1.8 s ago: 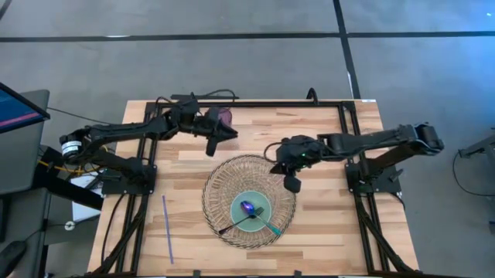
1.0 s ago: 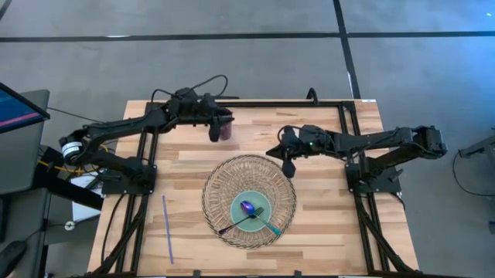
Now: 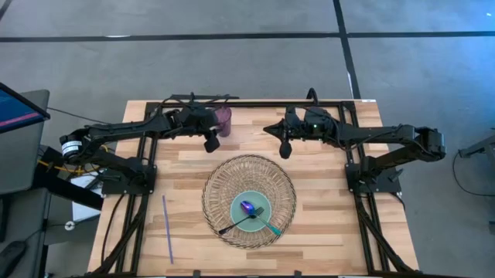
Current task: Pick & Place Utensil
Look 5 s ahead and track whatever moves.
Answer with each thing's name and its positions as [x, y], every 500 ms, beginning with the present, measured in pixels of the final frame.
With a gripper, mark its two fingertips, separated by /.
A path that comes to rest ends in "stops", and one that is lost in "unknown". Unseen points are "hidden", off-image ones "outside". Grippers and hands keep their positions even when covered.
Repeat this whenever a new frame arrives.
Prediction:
purple cup: [223, 121] [222, 120] [221, 117] [219, 117] [229, 124] [227, 168] [225, 170] stops
robot's left gripper: [220, 124]/[222, 130] [219, 117]/[221, 123] [219, 118]/[220, 123] [221, 118]/[222, 121] [230, 130]/[230, 131] [226, 172]/[226, 173] [226, 173]/[226, 175] [229, 175]/[230, 180] [222, 171]/[223, 176] [186, 182]/[189, 185] [161, 198]/[166, 199]
robot's right gripper: [263, 130]/[263, 130] [263, 142]/[263, 142] stops

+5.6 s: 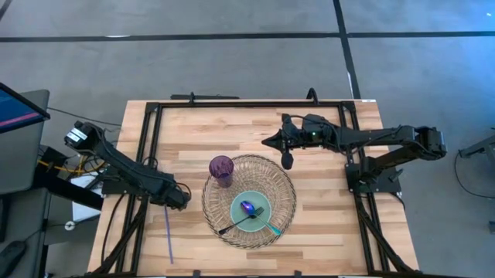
lavender straw: [168, 229] [157, 231] [189, 228] [215, 213] [222, 188] [218, 164] [219, 168] [221, 171] stops
robot's left gripper: [162, 202]/[167, 203] [168, 203]/[168, 203] [200, 201]/[200, 201] [225, 202]/[225, 202] [214, 171]/[214, 171] [212, 154]/[212, 154] [218, 161]/[218, 161] [225, 160]/[228, 166] [209, 147]/[213, 157] [194, 153]/[197, 159] [185, 166]/[185, 166]
robot's right gripper: [262, 143]/[262, 142] [262, 143]/[262, 143] [261, 143]/[262, 143] [262, 143]/[262, 143] [262, 143]/[262, 143] [262, 143]/[262, 143] [262, 143]/[262, 143] [262, 143]/[262, 143] [265, 138]/[265, 138] [297, 139]/[297, 139] [312, 143]/[312, 143]

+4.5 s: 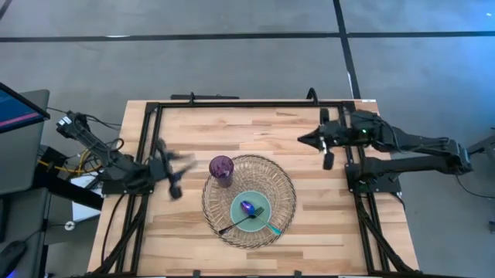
robot's left gripper: [194, 153]/[197, 159] [185, 166]/[185, 166] [189, 167]/[189, 168] [195, 165]/[195, 165] stops
robot's right gripper: [297, 139]/[297, 139] [312, 143]/[312, 143] [321, 141]/[321, 140] [320, 142]/[320, 142] [315, 148]/[315, 147] [315, 149]/[315, 149] [310, 147]/[310, 147] stops

